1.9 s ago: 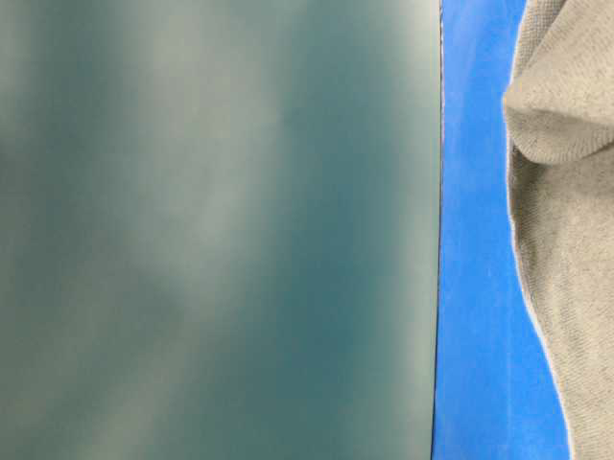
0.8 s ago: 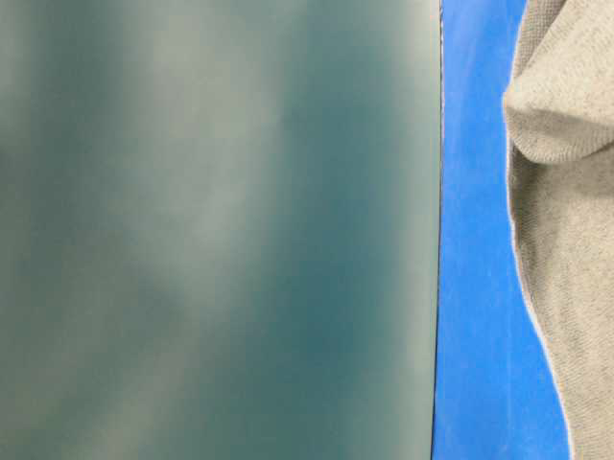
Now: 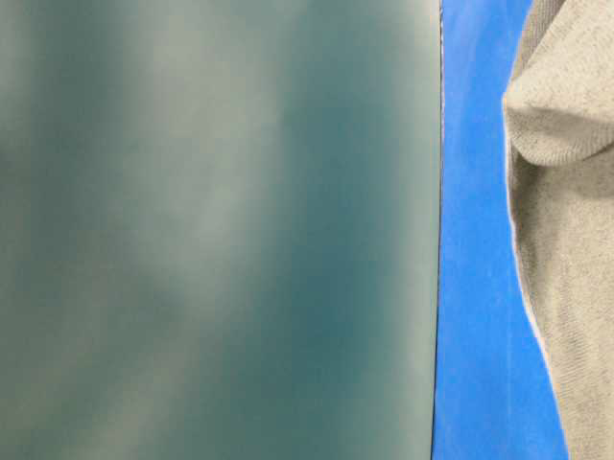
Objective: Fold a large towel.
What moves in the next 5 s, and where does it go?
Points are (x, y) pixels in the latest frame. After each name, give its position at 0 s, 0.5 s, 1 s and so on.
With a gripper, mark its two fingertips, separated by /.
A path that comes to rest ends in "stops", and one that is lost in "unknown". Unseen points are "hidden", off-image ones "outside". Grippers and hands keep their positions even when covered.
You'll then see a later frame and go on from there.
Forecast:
large beige towel: (570, 211) (513, 229) (450, 229) (372, 224) (297, 229) (267, 234) (298, 232) (313, 230) (349, 228) (422, 224) (497, 229)
left gripper: outside outside (221, 444)/(229, 449) (113, 400)/(118, 407) outside outside outside outside (96, 418)/(99, 426) (254, 431)/(258, 438) (361, 457)/(368, 458)

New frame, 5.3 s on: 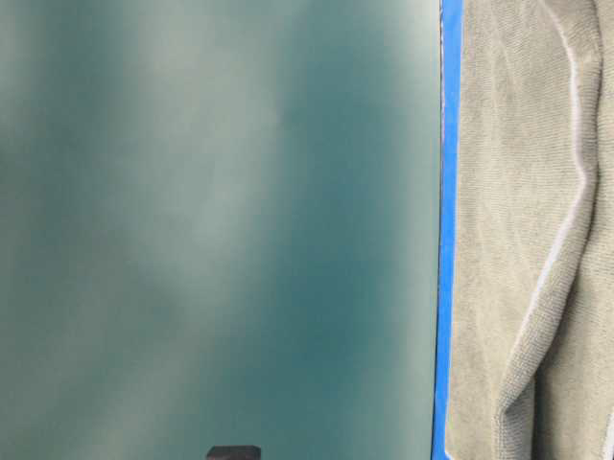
large beige towel: (533, 233) (536, 235) (537, 236) (537, 235) (538, 234) (535, 233) (514, 227) (460, 228) (370, 224) (278, 219) (271, 87)
left gripper: outside outside (373, 429)/(404, 442) (398, 419)/(422, 431) (440, 401)/(454, 412) (467, 389)/(473, 399) (421, 406)/(423, 414) (297, 423)/(301, 430) (153, 357)/(155, 365) (8, 287)/(8, 296) outside
right gripper: outside outside outside outside outside outside outside outside outside (180, 144)/(187, 137) (171, 80)/(178, 75)

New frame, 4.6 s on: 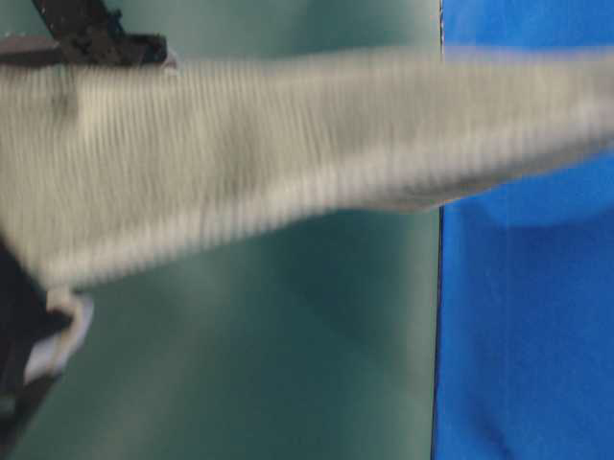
large beige towel: (269, 144) (271, 67) (302, 21) (438, 95) (524, 152) (537, 184) (537, 184) (537, 184) (537, 184) (525, 182) (483, 172)
left gripper: (0, 211)/(0, 220) outside outside outside (568, 295)/(572, 311) (457, 396)/(469, 410) (424, 344)/(433, 353) (412, 296)/(419, 302) (470, 272)/(476, 278) (443, 269)/(447, 276) (361, 275)/(367, 282)
right gripper: (176, 131)/(182, 126) (170, 61)/(176, 57) (186, 30)/(192, 26) (287, 149)/(292, 144) (329, 209)/(334, 204) (287, 185)/(293, 180) (352, 132)/(358, 127) (418, 93)/(423, 86) (468, 104)/(472, 95) (443, 103)/(446, 95) (351, 83)/(355, 76)

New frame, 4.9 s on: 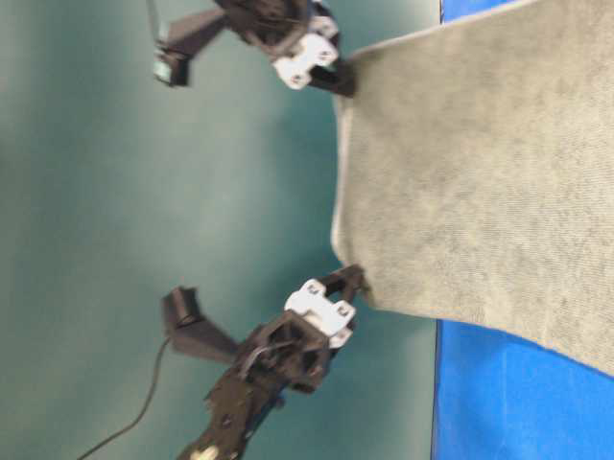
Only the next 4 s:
large beige towel: (485, 172) (479, 172) (520, 180) (576, 189) stops
left gripper: (358, 268)/(363, 275) (375, 301)/(383, 309) (485, 351)/(490, 361) (612, 398)/(612, 412) (612, 406)/(612, 422) outside outside outside outside
right gripper: (350, 95)/(354, 87) (355, 34)/(361, 31) (357, 1)/(365, 0) outside outside outside outside outside outside

